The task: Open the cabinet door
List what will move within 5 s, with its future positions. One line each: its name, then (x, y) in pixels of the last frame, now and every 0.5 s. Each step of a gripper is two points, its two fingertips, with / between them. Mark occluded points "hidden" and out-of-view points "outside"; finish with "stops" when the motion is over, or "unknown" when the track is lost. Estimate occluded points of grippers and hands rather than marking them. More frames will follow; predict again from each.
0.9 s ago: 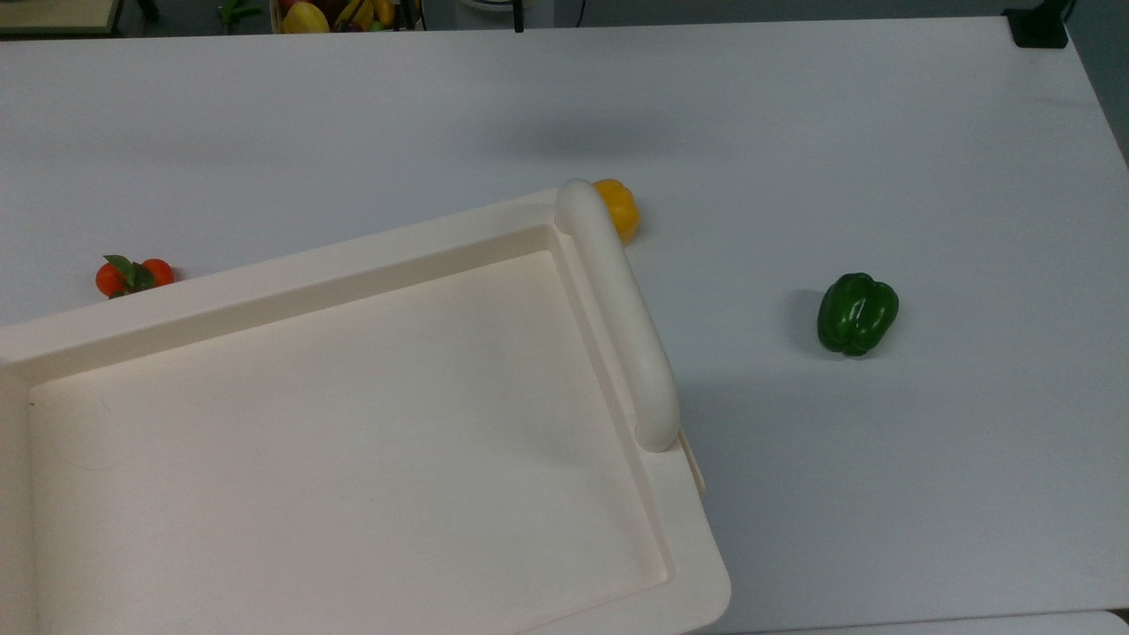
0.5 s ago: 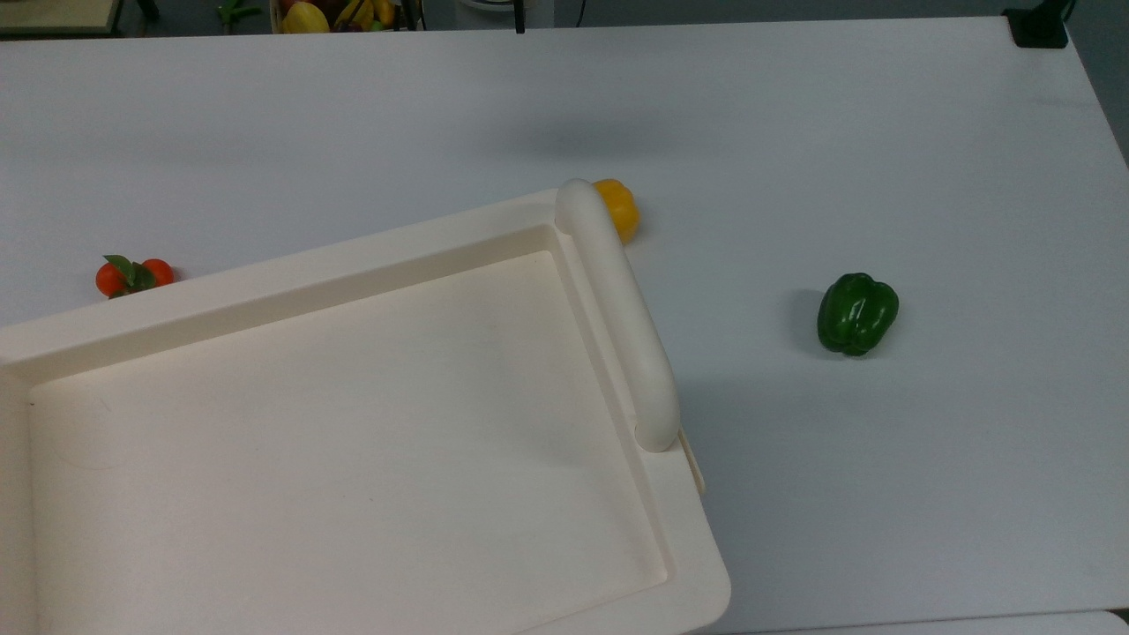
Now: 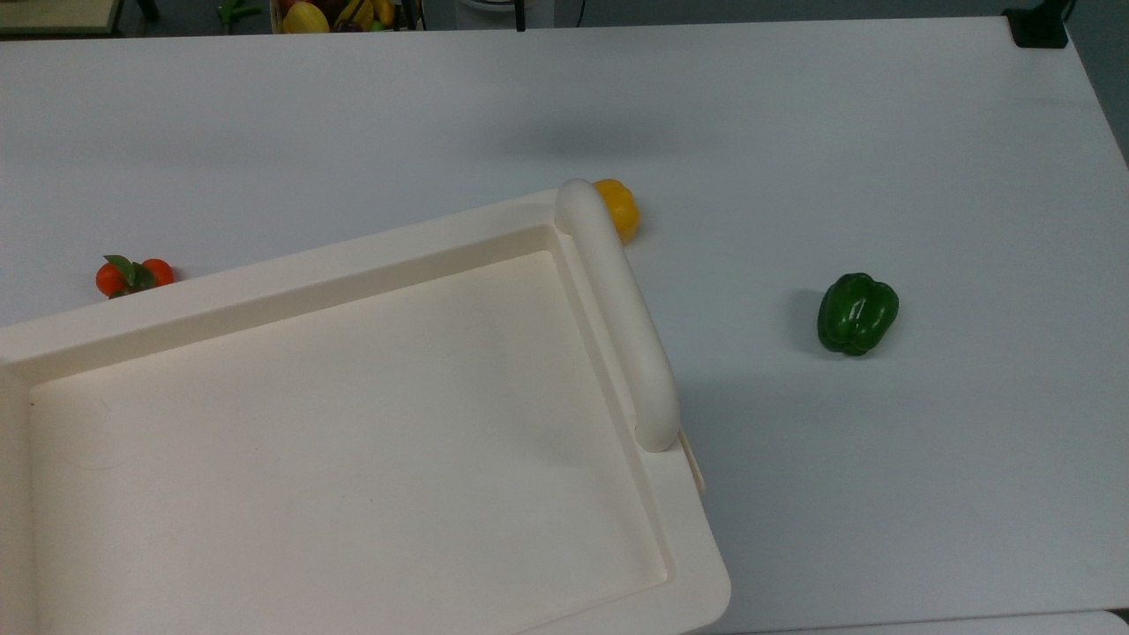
gripper: (423, 24)/(521, 25) (444, 57)/(553, 51) (446, 115)/(555, 107) (453, 201)/(526, 195) (449, 256)/(521, 250) (446, 285)/(519, 280) (472, 291)/(505, 289) (483, 291)/(502, 289) (482, 285)/(501, 284) (469, 253)/(487, 252) (438, 202)/(459, 201)

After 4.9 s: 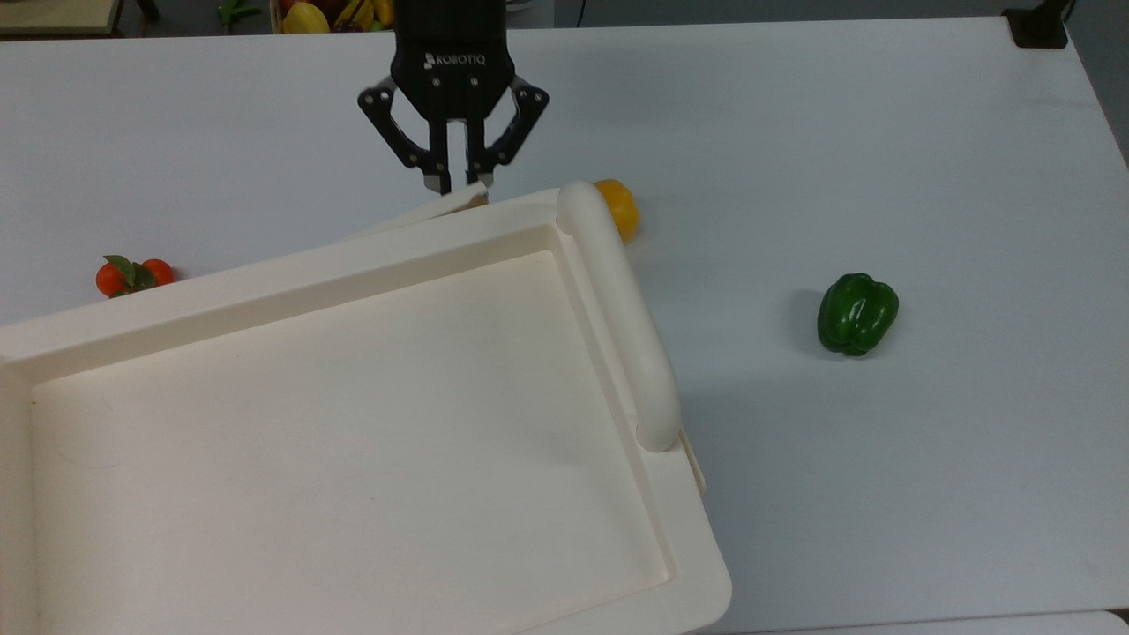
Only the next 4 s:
cream cabinet door: (314, 302) (299, 284) (289, 273) (283, 269) (273, 262) (235, 242) (186, 233) (148, 230) (132, 232)
gripper: (452, 223)/(471, 223) (367, 125)/(439, 125) (343, 104)/(447, 111) (352, 146)/(450, 162) (336, 165)/(432, 183) (259, 124)/(351, 147) (188, 72)/(277, 99) (238, 23)/(328, 46) (381, 1)/(476, 6)

